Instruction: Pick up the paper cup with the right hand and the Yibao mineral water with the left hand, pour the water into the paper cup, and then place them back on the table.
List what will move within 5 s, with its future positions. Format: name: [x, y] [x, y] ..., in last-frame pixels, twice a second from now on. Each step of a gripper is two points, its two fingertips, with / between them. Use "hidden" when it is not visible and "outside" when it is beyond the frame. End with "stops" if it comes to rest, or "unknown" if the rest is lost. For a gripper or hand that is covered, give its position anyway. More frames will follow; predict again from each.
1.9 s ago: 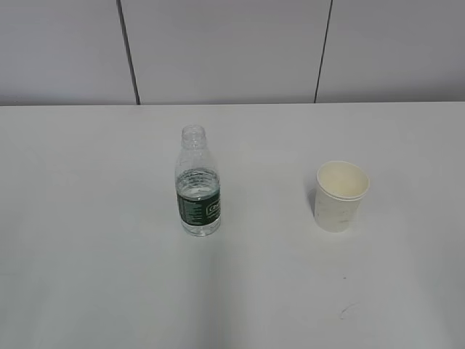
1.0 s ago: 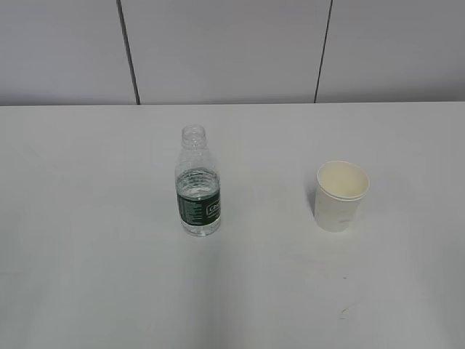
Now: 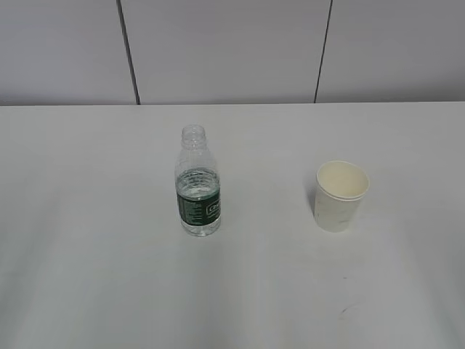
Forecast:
robot's left gripper: outside outside [38, 146]/[77, 155] [107, 195]/[136, 215] [141, 220]/[165, 242] [144, 211]/[168, 232] [156, 204]/[180, 221] [156, 204]/[181, 221] [160, 206]/[183, 224] [163, 204]/[189, 226] [189, 182]/[215, 202]
robot's right gripper: outside outside [429, 149]/outside [397, 211]/[436, 193] [361, 247]/[395, 228] [349, 247]/[379, 229] [329, 232]/[362, 217] [320, 216]/[350, 200] [318, 211]/[344, 197] stops

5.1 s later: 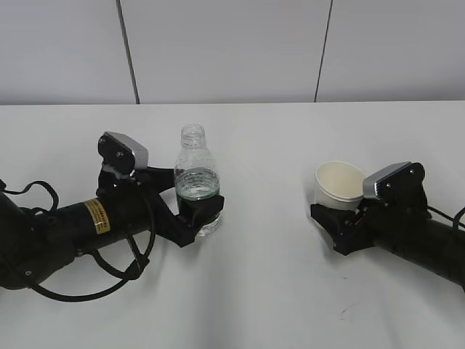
clear water bottle with green label: [198, 185] [195, 182] [195, 182] [195, 182] [191, 175] [184, 163] [178, 156] [177, 154] [177, 151] [178, 147] [179, 142]
white paper cup: [339, 196] [339, 196] [339, 196] [332, 200] [321, 205] [303, 211] [269, 215] [241, 221] [233, 224] [231, 222] [229, 221]
robot's left gripper: [190, 181]/[216, 200] [193, 183]/[211, 197] [193, 183]/[211, 196] [194, 183]/[211, 197] [189, 170]/[205, 187] [181, 159]/[197, 179] [178, 144]/[192, 168] [177, 140]/[186, 166] [178, 140]/[184, 165] [181, 128]/[186, 152] [180, 124]/[183, 148]
robot's right gripper: [318, 211]/[343, 197] [318, 211]/[343, 197] [318, 211]/[343, 197] [315, 214]/[340, 198] [300, 223]/[320, 201] [289, 226]/[305, 204] [249, 231]/[263, 204] [225, 248]/[237, 218] [213, 241]/[225, 212] [212, 242]/[225, 213] [217, 240]/[230, 212]

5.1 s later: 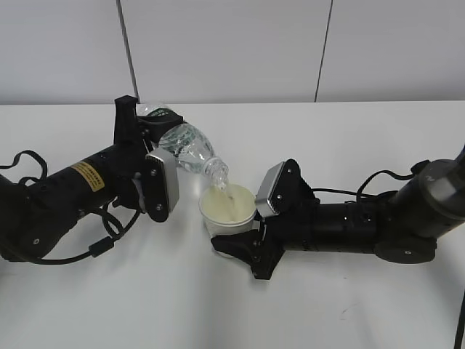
clear water bottle with green label: [179, 142] [180, 143] [180, 143] [180, 143] [181, 143] [173, 140] [164, 142] [175, 181] [194, 201] [195, 202] [191, 196]
white paper cup: [228, 220] [228, 218] [229, 219] [229, 220] [229, 220] [230, 217] [234, 208] [264, 184] [307, 190] [312, 196] [311, 203]
robot's left gripper: [180, 124]/[183, 148] [180, 124]/[182, 147] [180, 124]/[182, 147] [180, 123]/[181, 146] [181, 123]/[181, 146] [172, 119]/[178, 143] [155, 136]/[175, 152] [170, 183]/[188, 196] [192, 198]/[208, 216] [190, 199]/[206, 215] [186, 195]/[206, 212]
robot's right gripper: [218, 240]/[231, 213] [219, 238]/[233, 210] [220, 242]/[232, 214] [222, 242]/[234, 214] [222, 242]/[234, 214] [221, 241]/[234, 212] [219, 231]/[234, 204] [246, 206]/[263, 182] [292, 209]/[311, 187] [292, 220]/[312, 199] [294, 218]/[314, 198]

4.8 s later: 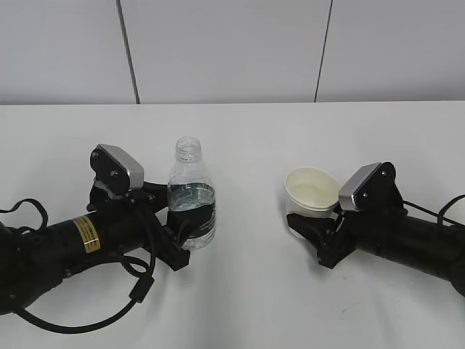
white paper cup: [311, 203] [312, 202] [313, 197] [313, 193] stops
robot's left gripper: [189, 196]/[206, 211] [177, 202]/[203, 225] [128, 216]/[158, 235] [121, 212]/[151, 229] [91, 210]/[125, 223] [70, 169]/[104, 176] outside/[38, 124] outside/[10, 105] outside outside outside
robot's right gripper: [294, 218]/[313, 198] [294, 217]/[314, 197] [299, 204]/[321, 187] [295, 211]/[323, 190] [362, 211]/[402, 202] [394, 172]/[436, 175] [417, 137]/[459, 143] [437, 117]/outside outside outside outside

